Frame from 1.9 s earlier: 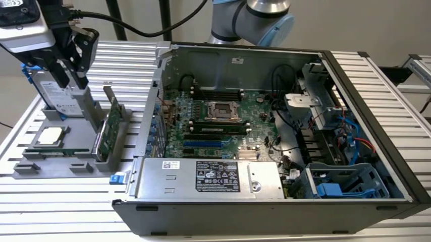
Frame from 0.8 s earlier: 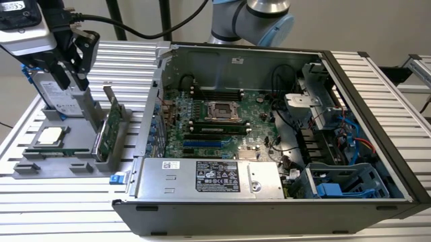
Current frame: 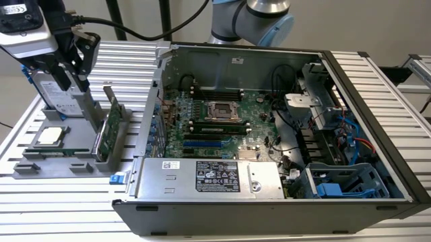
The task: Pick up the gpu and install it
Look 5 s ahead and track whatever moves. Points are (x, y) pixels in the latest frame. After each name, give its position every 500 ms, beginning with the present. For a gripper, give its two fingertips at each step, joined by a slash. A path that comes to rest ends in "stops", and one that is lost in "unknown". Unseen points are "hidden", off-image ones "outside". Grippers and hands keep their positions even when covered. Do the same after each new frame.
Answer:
gripper: (100, 85)/(47, 82) (100, 85)/(47, 82) (100, 86)/(47, 83) (100, 86)/(48, 84) (101, 87)/(48, 84) (101, 87)/(48, 85) (101, 88)/(49, 85) (101, 88)/(49, 85) (101, 89)/(49, 86) (102, 90)/(50, 87) (104, 95)/(53, 92)

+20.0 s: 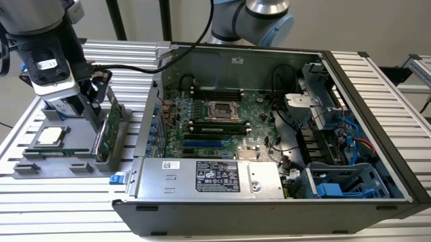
gripper: (110, 111)/(63, 108) (110, 111)/(63, 109) (110, 112)/(64, 110) (111, 113)/(64, 110) (111, 114)/(65, 111) (111, 114)/(65, 112) (112, 115)/(66, 113) stops

